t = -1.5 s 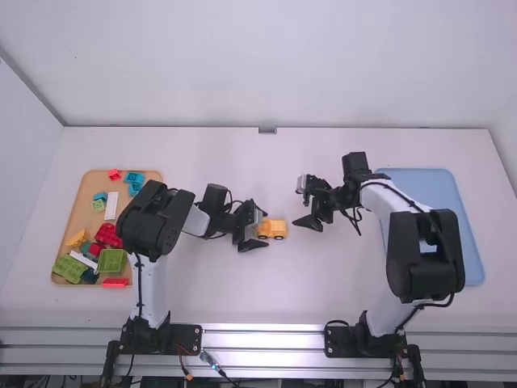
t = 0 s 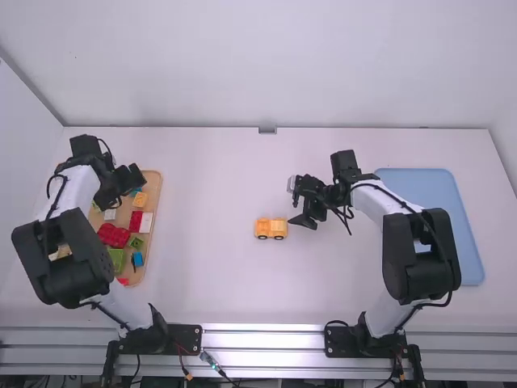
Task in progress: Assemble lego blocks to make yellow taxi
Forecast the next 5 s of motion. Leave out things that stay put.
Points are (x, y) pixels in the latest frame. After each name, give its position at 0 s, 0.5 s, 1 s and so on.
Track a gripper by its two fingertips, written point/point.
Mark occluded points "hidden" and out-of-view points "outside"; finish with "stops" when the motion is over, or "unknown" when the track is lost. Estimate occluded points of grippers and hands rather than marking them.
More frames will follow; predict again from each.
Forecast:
yellow square lego brick: (140, 200) hidden hidden hidden hidden hidden (216, 165) (249, 176) (256, 178) (256, 181) (264, 186)
robot's left gripper: (118, 200)/(145, 182) (116, 199)/(147, 197) (127, 202)/(145, 204) (133, 203)/(146, 205) (137, 201)/(143, 202) (152, 172)/(159, 174) (233, 168)/(236, 176) (257, 177)/(258, 186) (257, 177)/(259, 186) (256, 168)/(260, 194) (226, 184)/(246, 203)
robot's right gripper: (289, 221)/(293, 191) (290, 220)/(294, 190) (290, 220)/(294, 190) (290, 220)/(294, 190) (289, 219)/(294, 189) (277, 195)/(285, 165) (255, 195)/(254, 161) (254, 191)/(250, 171) (254, 187)/(251, 174) (254, 185)/(252, 176) (263, 178)/(267, 173)

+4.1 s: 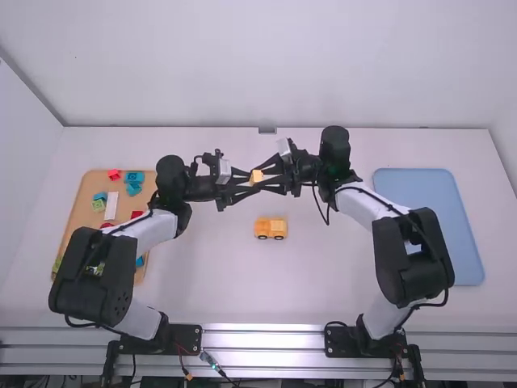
yellow square lego brick: (256, 178) (258, 182) (266, 187) (254, 195) hidden hidden hidden hidden (240, 226) stops
robot's left gripper: (257, 177)/(259, 186) (254, 168)/(261, 199) (210, 182)/(235, 197) (173, 163)/(207, 171) (122, 191)/(161, 185) (113, 194)/(150, 185) (121, 190)/(157, 183) (121, 188)/(157, 182) (133, 184)/(168, 183) (181, 185)/(205, 203) (232, 198)/(233, 228)
robot's right gripper: (254, 186)/(251, 174) (254, 183)/(252, 174) (265, 185)/(269, 180) (249, 192)/(254, 185) (237, 218)/(238, 210) (237, 227)/(237, 219) (235, 227)/(236, 219) (234, 236)/(238, 208) (244, 200)/(251, 172) (292, 194)/(307, 169) (308, 207)/(320, 184)

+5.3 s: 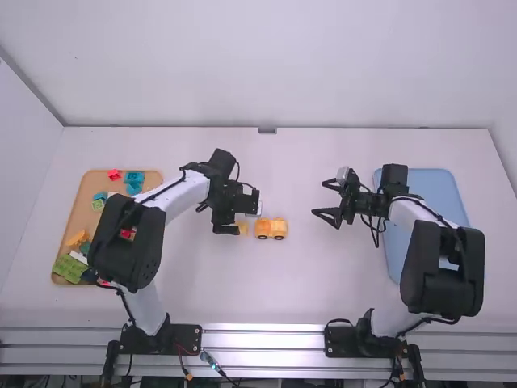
robot's left gripper: (241, 204)/(237, 234) (240, 213)/(239, 237) (240, 216)/(240, 238) (239, 221)/(240, 239) (238, 225)/(239, 235) (237, 226)/(241, 233) (238, 223)/(244, 227) (227, 221)/(235, 219) (221, 235)/(225, 227) (233, 229)/(233, 221) (235, 235)/(236, 217)
robot's right gripper: (312, 211)/(321, 185) (314, 210)/(322, 183) (314, 210)/(322, 183) (311, 211)/(319, 183) (311, 211)/(319, 183) (311, 207)/(320, 178) (303, 209)/(310, 180) stops

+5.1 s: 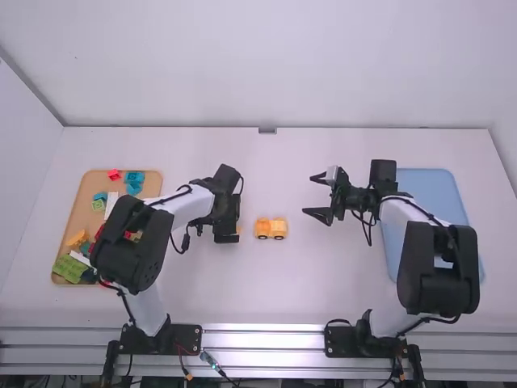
robot's left gripper: (235, 241)/(236, 211) (232, 241)/(238, 211) (214, 216)/(237, 193) (211, 183)/(244, 186) (195, 162)/(226, 171) (206, 168)/(230, 189) (229, 203)/(229, 232) (235, 212)/(234, 241) (235, 218)/(234, 240) (234, 226)/(234, 235) (236, 225)/(236, 234)

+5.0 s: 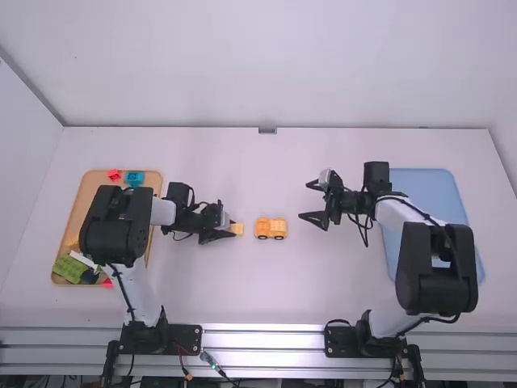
yellow square lego brick: (237, 229) (249, 225) (260, 225) (263, 225) (266, 222) (268, 227) (265, 222) stops
robot's left gripper: (236, 225)/(236, 234) (244, 216)/(244, 225) (263, 222)/(263, 231) (262, 220)/(262, 229) (267, 219)/(267, 227) (271, 214)/(271, 236) (271, 211)/(270, 233) (269, 217)/(269, 217) (269, 224)/(269, 224) (268, 225)/(268, 225) (244, 157)/(256, 187)
robot's right gripper: (298, 216)/(305, 187) (280, 239)/(284, 206) (273, 242)/(278, 213) (271, 241)/(274, 212) (273, 233)/(275, 219) (273, 234)/(274, 218) (272, 235)/(273, 219) (272, 235)/(273, 219) (272, 235)/(273, 219) (271, 235)/(273, 219) (272, 240)/(277, 213)

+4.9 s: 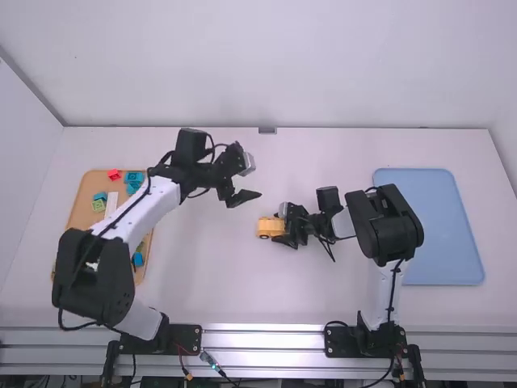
robot's left gripper: (252, 163)/(260, 194) (196, 158)/(224, 167) (105, 204)/(136, 186) (65, 236)/(89, 209) (80, 233)/(90, 202) (73, 242)/(80, 211) (72, 245)/(73, 221) (84, 245)/(82, 225) (87, 246)/(83, 230) (86, 242)/(84, 235) (85, 241)/(84, 235)
robot's right gripper: (272, 239)/(275, 216) (282, 240)/(288, 213) (289, 229)/(295, 198) stops

